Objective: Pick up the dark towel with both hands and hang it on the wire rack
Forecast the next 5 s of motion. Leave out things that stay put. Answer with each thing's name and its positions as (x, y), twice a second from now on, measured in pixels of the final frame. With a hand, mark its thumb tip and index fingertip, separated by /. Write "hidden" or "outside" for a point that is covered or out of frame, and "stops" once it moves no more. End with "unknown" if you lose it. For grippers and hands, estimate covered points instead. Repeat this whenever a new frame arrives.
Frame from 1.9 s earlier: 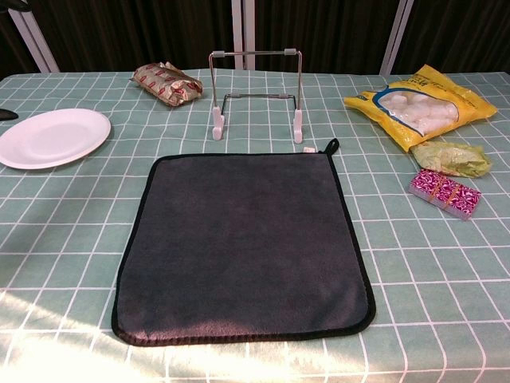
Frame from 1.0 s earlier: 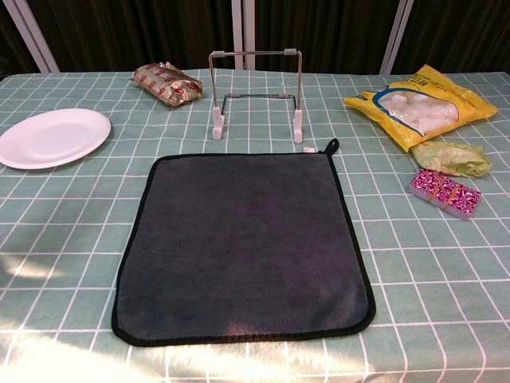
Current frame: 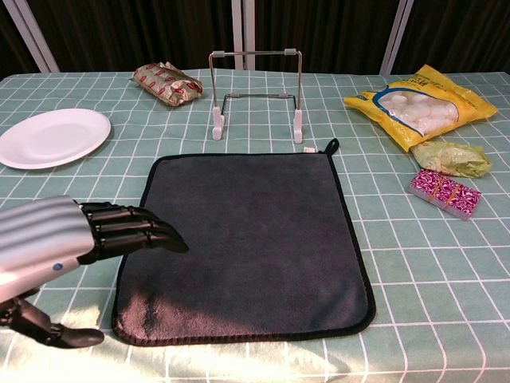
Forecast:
dark grey and blue towel: (243, 239) (243, 239) (243, 239) (244, 238) (239, 241) (235, 243) (232, 240) (234, 235) (238, 231) (238, 228) (237, 227)
left robot hand: (104, 337)/(186, 250) (105, 343)/(180, 266) (114, 344)/(178, 278) (127, 326)/(175, 284) (128, 313)/(147, 298) (125, 301)/(132, 297) (122, 277)/(130, 274) (128, 249)/(138, 245) (129, 231)/(138, 227) (128, 221)/(136, 216) (125, 218)/(133, 213)
right robot hand: outside outside outside outside outside outside outside (497, 210)/(447, 111) (434, 321)/(368, 234) (377, 347)/(319, 266) (337, 349)/(289, 283)

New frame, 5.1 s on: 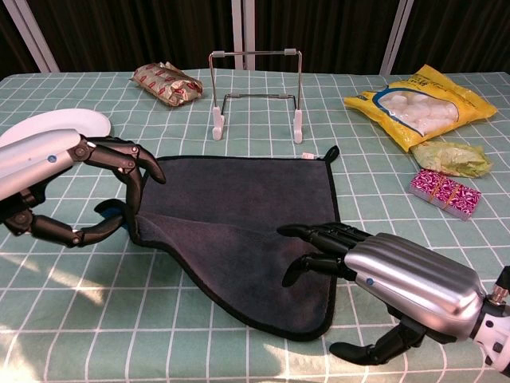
dark grey and blue towel: (237, 227) (236, 225) (235, 220) (232, 207) (227, 187) (229, 145) (237, 99) (246, 61) (241, 37) (243, 42) (238, 44)
left robot hand: (124, 218)/(132, 213) (120, 218)/(128, 213) (116, 213)/(125, 209) (114, 204)/(123, 200) (112, 169)/(122, 167) (138, 91)/(144, 84) (178, 19)/(183, 12) outside outside outside outside
right robot hand: (330, 348)/(284, 286) (309, 336)/(276, 294) (310, 312)/(287, 296) (317, 270)/(306, 261) (317, 211)/(307, 200) (313, 135)/(304, 126) (299, 32)/(289, 24) outside outside outside outside

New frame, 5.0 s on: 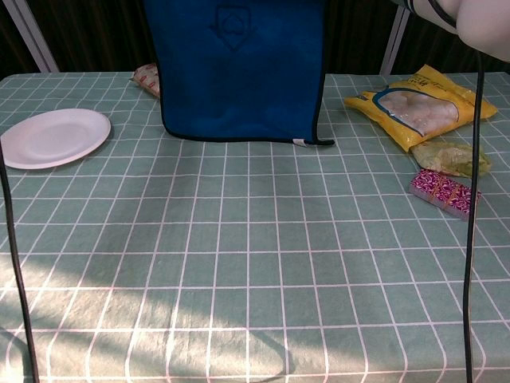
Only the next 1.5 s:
dark grey and blue towel: (238, 44) (243, 58) (248, 89) (248, 89)

